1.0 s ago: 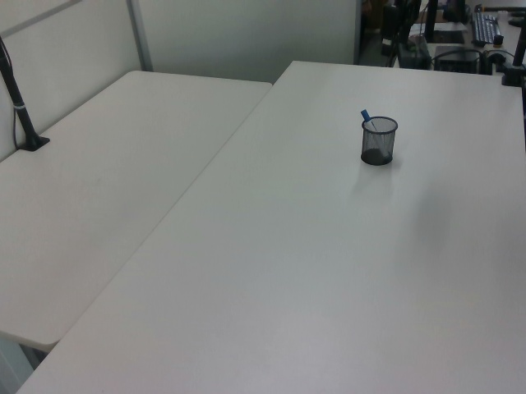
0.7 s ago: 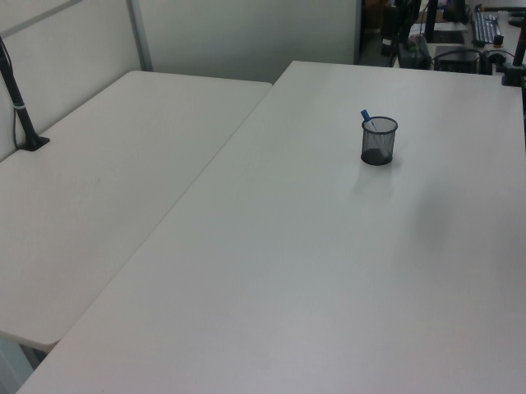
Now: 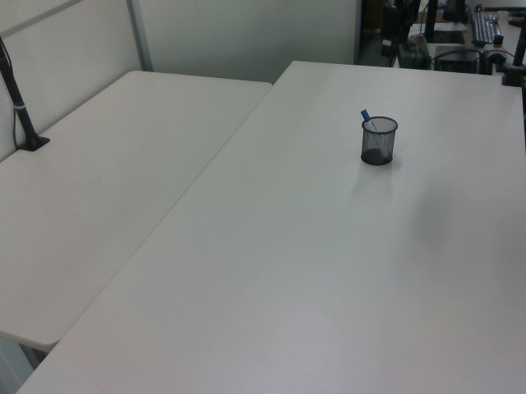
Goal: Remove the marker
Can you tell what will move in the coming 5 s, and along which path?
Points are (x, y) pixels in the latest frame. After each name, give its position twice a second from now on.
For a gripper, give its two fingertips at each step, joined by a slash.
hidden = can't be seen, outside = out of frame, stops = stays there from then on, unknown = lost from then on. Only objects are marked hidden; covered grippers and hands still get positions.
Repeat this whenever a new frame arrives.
blue and white marker: (376, 134) (376, 134) (376, 134) (376, 134) (376, 134) (376, 134) (376, 134) (376, 119) (385, 91) (390, 118) (385, 180)
gripper: (399, 44)/(385, 56) (398, 67)/(393, 83) (375, 105)/(367, 123) (366, 118)/(358, 136) (364, 103)/(353, 119) (366, 107)/(355, 123) (364, 114)/(358, 122) (361, 102)/(359, 105) (368, 50)/(364, 53) (372, 100)/(370, 103) (363, 165)/(361, 168)

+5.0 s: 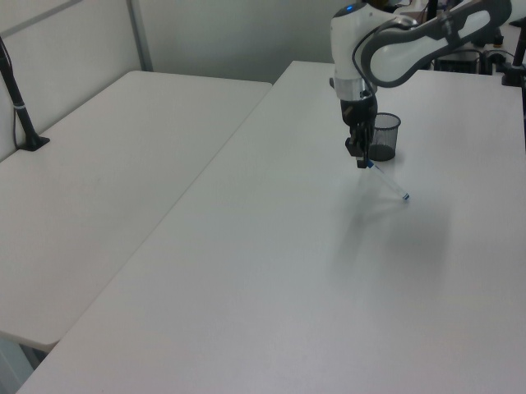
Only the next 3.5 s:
blue and white marker: (386, 179) (376, 186) (369, 199) (372, 195) (372, 195) (368, 199) (371, 196) (373, 194)
gripper: (364, 163)/(362, 166) (350, 176)/(348, 179) (352, 171)/(344, 184) (349, 155)/(337, 171) (368, 93)/(353, 109) (399, 55)/(381, 69) (401, 49)/(384, 63) (398, 41)/(383, 54)

